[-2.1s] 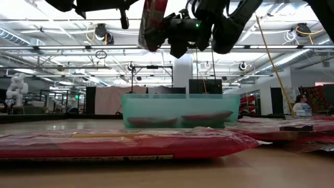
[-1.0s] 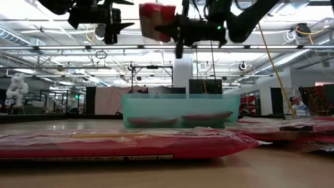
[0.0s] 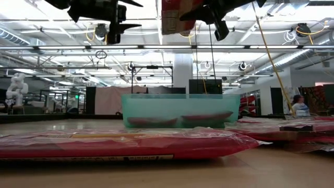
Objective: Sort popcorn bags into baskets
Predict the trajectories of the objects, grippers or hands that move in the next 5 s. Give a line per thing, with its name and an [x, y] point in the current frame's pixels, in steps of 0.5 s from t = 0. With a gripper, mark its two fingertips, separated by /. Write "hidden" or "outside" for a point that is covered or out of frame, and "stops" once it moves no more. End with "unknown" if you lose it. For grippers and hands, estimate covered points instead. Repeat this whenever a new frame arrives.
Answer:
red popcorn bag: [180, 13] [182, 13] [180, 10] [179, 7] [177, 7] [175, 11] [172, 12] [171, 13] [171, 23] [164, 54] [175, 67]
robot's left gripper: [141, 25]/[142, 7] [150, 20]/outside [167, 26]/[169, 4] [172, 9]/[172, 6] [168, 6]/[168, 5] [168, 9]/[168, 7] [164, 9]/[164, 7] [164, 13]/[164, 10] [152, 32]/[154, 12] [119, 50]/[125, 32] [114, 54]/[120, 41]
robot's right gripper: [179, 16]/[180, 17] [179, 18]/[180, 19] [178, 18]/[179, 19] [178, 13]/[178, 15] [177, 9]/[179, 16] [178, 13]/[180, 23] [179, 10]/[182, 23] [180, 14]/[181, 20] [182, 24]/[183, 25] [173, 52]/[173, 53] [185, 66]/[186, 67]

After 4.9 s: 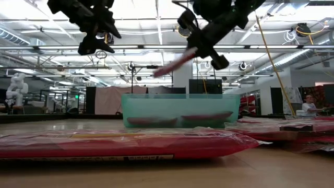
red popcorn bag: [176, 63] [172, 82] [162, 90] [153, 98] [152, 101] [156, 111] [157, 114] stops
robot's left gripper: [114, 53]/[120, 39] [114, 54]/[119, 43] [112, 55]/[117, 44] [112, 56]/[117, 45] [111, 56]/[116, 46] [105, 60]/[111, 50] [101, 63]/[107, 53] [95, 68]/[101, 58] [94, 54]/[100, 43] [95, 57]/[102, 47] [93, 57]/[99, 47]
robot's right gripper: [181, 61]/[181, 62] [177, 78]/[178, 78] [165, 82]/[166, 82] [160, 92]/[161, 94] [160, 91]/[166, 97] [171, 85]/[177, 91] [167, 62]/[169, 65] [151, 72]/[152, 72] [165, 88]/[166, 88] [157, 112]/[157, 112] [152, 108]/[152, 108]

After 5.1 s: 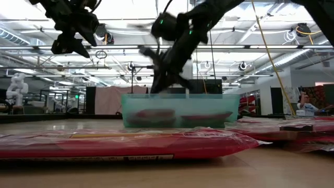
red popcorn bag: [37, 139] [37, 139] [37, 139] [37, 139] [46, 120] [55, 101] [65, 83] [95, 39] [127, 19] [142, 18] [143, 15]
red popcorn bag: [117, 145] [117, 145] [117, 145] [117, 145] [121, 145] [124, 145] [128, 146] stops
robot's left gripper: [89, 58]/[95, 47] [29, 77]/[30, 62] outside outside outside outside [50, 51]/[50, 51] [91, 11]/[91, 11] outside outside outside
robot's right gripper: [152, 96]/[152, 96] [158, 48]/[158, 48] [162, 44]/[162, 44] [162, 44]/[162, 44] [160, 41]/[160, 41] [155, 36]/[155, 36] [151, 29]/[151, 29] [154, 9]/[155, 11] outside/[155, 1] [151, 2]/[158, 8] [153, 14]/[155, 16]

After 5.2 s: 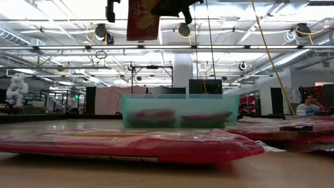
red popcorn bag: [144, 14] [152, 3] hidden hidden hidden [145, 14] [130, 18] [127, 15] [126, 20] [128, 23] [151, 37]
robot's left gripper: outside [125, 8]/outside [137, 11]/outside outside outside [130, 13]/[130, 11] [112, 10]/[112, 8] [108, 12]/[107, 10] [108, 13]/[107, 11] [109, 15]/[109, 13] [117, 37]/[120, 24]
robot's right gripper: [152, 13]/[152, 14] outside outside outside outside [202, 8]/[206, 19] outside outside/[141, 6] [140, 9]/[142, 20] [134, 15]/[134, 18] [152, 27]/[152, 27]

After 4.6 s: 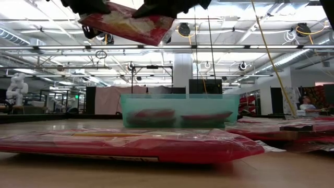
red popcorn bag: [128, 23] [156, 41] [184, 58] [200, 69] [199, 70] [200, 72] [206, 76] [210, 80] [212, 85] [210, 89] [206, 94]
robot's left gripper: [110, 17]/[110, 15] [117, 41]/[121, 25] [115, 44]/[121, 30] [115, 42]/[120, 31] [116, 42]/[120, 32] stops
robot's right gripper: [134, 17]/[134, 18] [160, 30]/[160, 31] [192, 49]/[192, 49] [204, 68]/[204, 68] [193, 60]/[193, 61] [203, 70]/[203, 70] [206, 75]/[206, 75] [211, 79]/[211, 79] [212, 83]/[213, 83] [209, 85]/[211, 86] [207, 84]/[212, 88]

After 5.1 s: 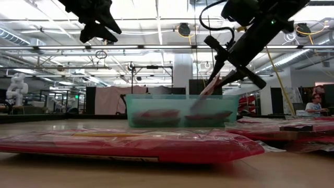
red popcorn bag: [206, 95] [209, 110] stops
red popcorn bag: [128, 146] [128, 146] [128, 146] [128, 146] [128, 146] [128, 146] [139, 147] [140, 145] [140, 95] [140, 32] [137, 36]
robot's left gripper: [117, 41]/[121, 34] [116, 42]/[119, 34] [116, 42]/[119, 34] [107, 47]/[111, 40] [93, 49]/[95, 35] [91, 85]/[87, 61] [95, 126]/[85, 121] [95, 137]/[78, 139] [105, 106]/[104, 106] [115, 34]/[115, 34] [115, 36]/[115, 36]
robot's right gripper: [208, 83]/[213, 87] [207, 67]/[212, 69] [204, 93]/[205, 94] [202, 74]/[203, 74] [223, 57]/[224, 57] [232, 44]/[232, 45] [243, 41]/[243, 42] [245, 39]/[245, 40] [226, 26]/[227, 27] outside outside/[160, 9]

